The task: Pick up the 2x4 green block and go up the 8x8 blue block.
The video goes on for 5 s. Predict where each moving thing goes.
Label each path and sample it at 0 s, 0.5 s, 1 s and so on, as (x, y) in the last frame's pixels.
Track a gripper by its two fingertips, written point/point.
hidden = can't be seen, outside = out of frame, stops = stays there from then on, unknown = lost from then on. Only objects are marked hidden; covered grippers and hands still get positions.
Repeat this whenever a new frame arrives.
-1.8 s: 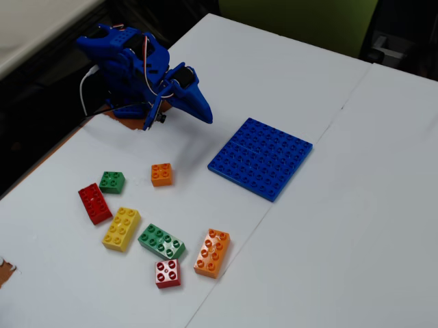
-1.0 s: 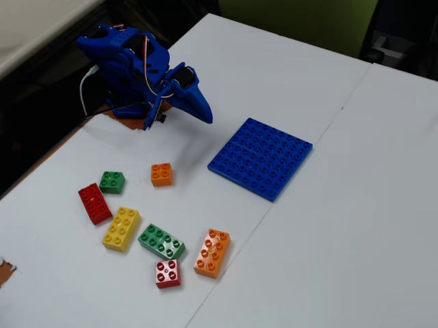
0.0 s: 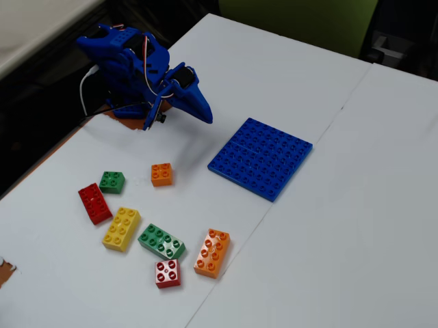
green 2x4 block: (162, 243) (162, 243) (162, 243) (162, 243) (162, 243) (162, 243) (162, 243) (160, 245) (158, 247) (159, 221) (164, 154)
gripper: (211, 130)/(211, 130) (211, 130)/(211, 130) (211, 130)/(211, 130) (209, 133)/(218, 124) (196, 130)/(209, 117) (167, 189)/(188, 169) (155, 233)/(185, 211) (145, 249)/(176, 227) (147, 262)/(177, 242) (154, 260)/(171, 251) (157, 166)/(172, 156)

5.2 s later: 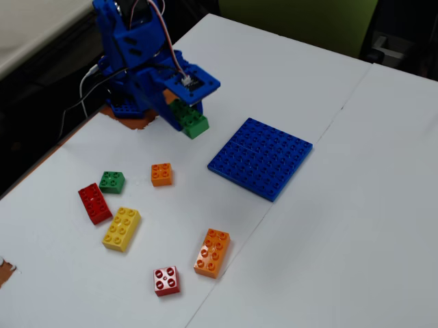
green 2x4 block: (189, 118) (235, 105) (254, 127) (260, 132) stops
gripper: (181, 131)/(197, 121) (252, 116)/(266, 104) (260, 141)/(271, 129) stops

